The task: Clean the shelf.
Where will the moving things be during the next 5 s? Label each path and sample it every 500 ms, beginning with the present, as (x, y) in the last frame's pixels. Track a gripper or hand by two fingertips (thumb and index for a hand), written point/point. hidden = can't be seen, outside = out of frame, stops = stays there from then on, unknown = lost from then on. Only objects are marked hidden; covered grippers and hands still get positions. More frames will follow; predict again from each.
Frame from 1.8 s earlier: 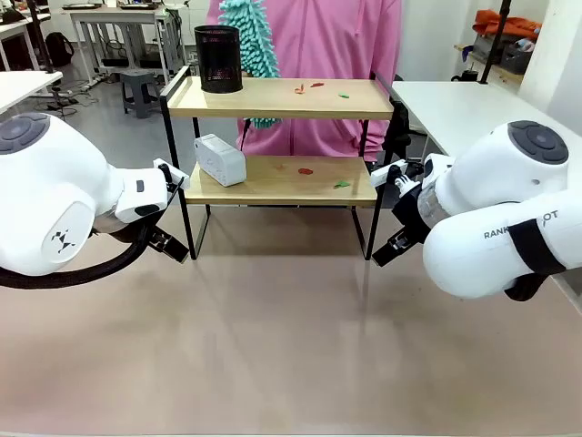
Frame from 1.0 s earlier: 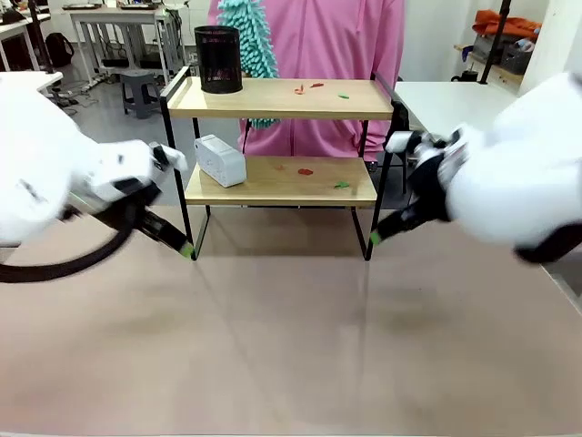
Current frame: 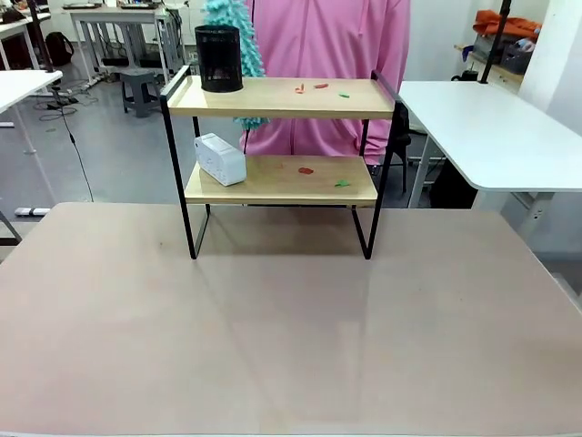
turquoise fluffy duster: (236, 46) (143, 50) (131, 96) (125, 92) (119, 89) (117, 89) (114, 89) (113, 88) (112, 87) (111, 82) (88, 89)
hand on the left: outside outside (150, 68)/(148, 80) (145, 66)/(143, 78) (141, 65)/(139, 77) (139, 65)/(137, 76) (138, 65)/(136, 76) (137, 64)/(135, 76) (137, 62)/(135, 74) (139, 55)/(136, 69) outside
robot's left gripper: outside outside outside outside outside/(27, 126) (36, 69)/(64, 123) (47, 68)/(73, 122) (73, 96)/(75, 101) (82, 95)/(85, 106) (83, 100)/(85, 107) (39, 108)/(41, 114)

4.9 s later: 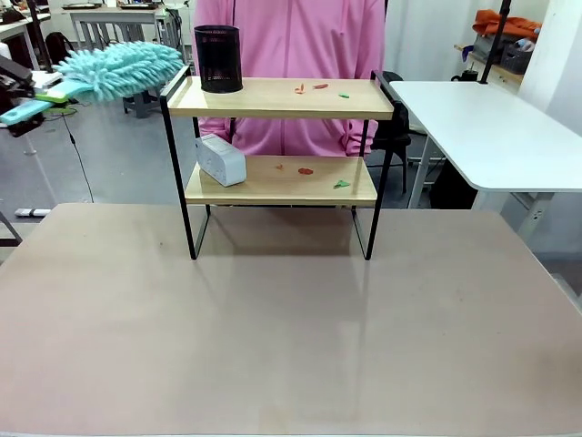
turquoise fluffy duster: (100, 77) (41, 137) (41, 211) (42, 226) (43, 226) (44, 227) (19, 132) (44, 36) (111, 46) (104, 42) (136, 52)
black mesh pen holder: (219, 59) (219, 59) (219, 59) (244, 49) (276, 36) (307, 24) (298, 33) (296, 44) (296, 36) (304, 35) (306, 36)
hand on the left: outside outside outside outside outside (309, 4)/(306, 8) (301, 16)/(297, 19) (300, 26)/(297, 30) (299, 19)/(296, 22) (308, 19)/(306, 22) (311, 20)/(309, 23)
robot's left gripper: (60, 101)/(62, 107) outside outside outside outside outside outside outside (60, 79)/(56, 83) (47, 70)/(42, 74) (138, 62)/(133, 64)

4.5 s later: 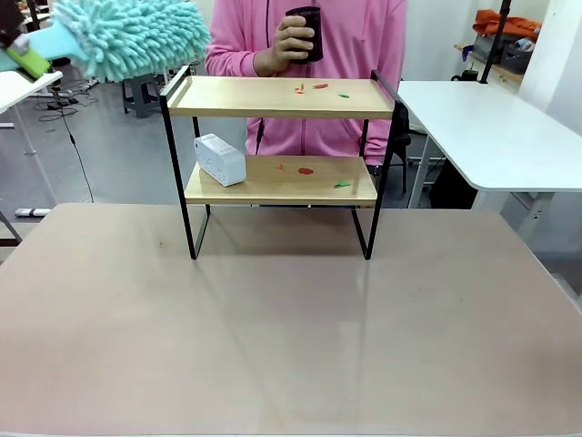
turquoise fluffy duster: (104, 42) (136, 52) (169, 61) (202, 71) (239, 71) (264, 73) (270, 84) (262, 91) (223, 52) (92, 18) (26, 105)
black mesh pen holder: (304, 35) (306, 36) (309, 37) (311, 38) (311, 40) (313, 41) (315, 42) (315, 43) (314, 42) (305, 40) (264, 36)
folded orange paper scrap: (299, 89) (299, 89) (299, 89) (299, 89) (302, 90) (319, 95) (330, 140) (314, 277) stops
thin red paper scrap: (321, 86) (321, 86) (321, 86) (321, 86) (322, 86) (330, 89) (345, 135) (338, 276) stops
thin green paper scrap: (344, 96) (344, 96) (344, 96) (344, 96) (344, 96) (347, 97) (365, 149) (389, 339) (396, 353) stops
hand on the left: (308, 19)/(306, 22) (311, 20)/(309, 23) (314, 22)/(312, 24) (317, 23)/(315, 25) (318, 24)/(315, 27) (320, 26)/(318, 29) (321, 27)/(318, 30) (321, 27)/(318, 31) outside (314, 26)/(307, 25) (286, 26)/(252, 12)
robot's left gripper: (47, 70)/(42, 74) (138, 62)/(133, 64) (161, 100)/(155, 101) (170, 97)/(164, 97) (209, 99)/(203, 98) (227, 99)/(222, 99) (214, 104)/(210, 104) (159, 104)/(160, 105) (141, 75)/(143, 77) outside outside

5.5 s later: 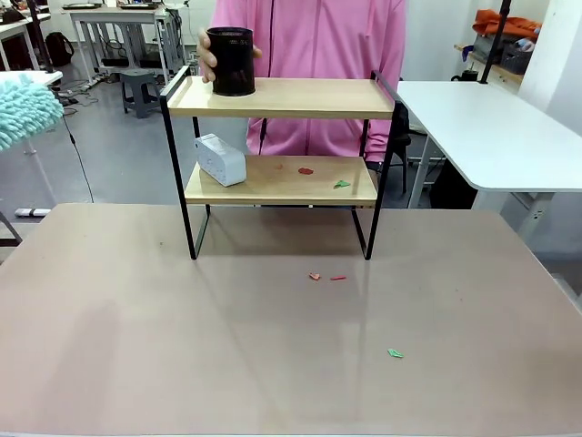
turquoise fluffy duster: (0, 123) (0, 124) (0, 125) (0, 125) (5, 131) (14, 141) (56, 213) (129, 210) (165, 200) (170, 192) (181, 181)
white box-shaped device: (220, 160) (220, 160) (254, 117) (279, 46) (286, 17) (283, 20) (288, 15) (321, 11) (344, 12) (341, 12) (332, 10)
hand on the left: (260, 54)/(208, 42) (243, 130)/(201, 122) (259, 117)/(236, 119) (271, 49)/(276, 45) (274, 21)/(290, 12) (272, 25)/(287, 15) (276, 24)/(293, 11) (308, 14)/(325, 5) (331, 14)/(349, 6) (328, 14)/(345, 7) (319, 12)/(336, 4)
robot's left gripper: outside outside outside outside outside outside outside (52, 265)/(50, 265) (133, 243)/(128, 243) (125, 244)/(120, 244) (152, 232)/(146, 232)

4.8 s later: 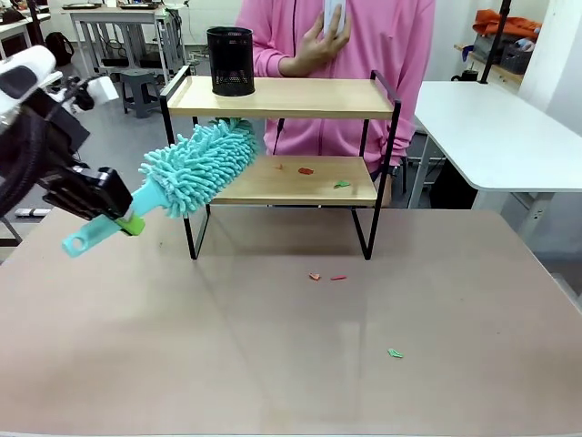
turquoise fluffy duster: (176, 180) (188, 182) (211, 182) (247, 180) (262, 195) (276, 210) (280, 224) (262, 223) hidden hidden hidden
white box-shaped device: (335, 11) (327, 9) (326, 8) (334, 11) (335, 12) (336, 13) (337, 14) (336, 15) (333, 15) (329, 14) (323, 19)
small orange paper scrap: (279, 167) (279, 167) (279, 167) (290, 169) (315, 200) (339, 230) (359, 254) stops
wide red paper scrap: (306, 171) (306, 171) (306, 171) (306, 171) (334, 196) (362, 220) (387, 265) (390, 290) stops
wide green paper scrap: (342, 184) (342, 184) (342, 184) (342, 184) (349, 218) (356, 253) (362, 280) stops
hand on the left: (322, 13)/(339, 5) (315, 10)/(332, 3) (314, 8)/(331, 1) (322, 11)/(339, 5) (323, 12)/(340, 7) (324, 13)/(341, 8) (325, 14)/(342, 10) (323, 15)/(340, 11) (320, 15)/(337, 10) (316, 15)/(333, 10) (310, 19)/(325, 16)
robot's left gripper: (139, 230)/(134, 231) (164, 227)/(158, 227) (191, 226)/(185, 225) (226, 223)/(220, 222) (253, 227)/(248, 226) (254, 247)/(249, 245) (216, 255)/(214, 252) (185, 260)/(183, 257) (73, 230)/(74, 227) outside outside

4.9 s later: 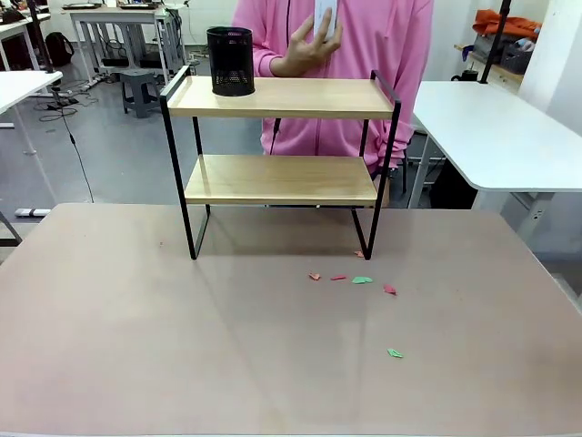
turquoise fluffy duster: hidden hidden (0, 144) (0, 114) hidden (23, 73) (49, 140) (91, 231) (128, 276) (144, 278) (151, 270)
white box-shaped device: (326, 14) (312, 40) (293, 87) (253, 126) (227, 156) (222, 159) stops
hand on the left: (313, 15)/(329, 9) (300, 37)/(310, 46) (281, 82)/(279, 99) (255, 114)/(238, 127) (241, 136)/(213, 145) (255, 135)/(229, 130) (264, 162)/(254, 173) outside outside outside outside
robot's right gripper: outside outside outside outside outside (503, 138)/(526, 89) (509, 130)/(532, 81) (427, 153)/(438, 113) (356, 188)/(367, 142) (320, 242)/(326, 197) (319, 261)/(330, 211)

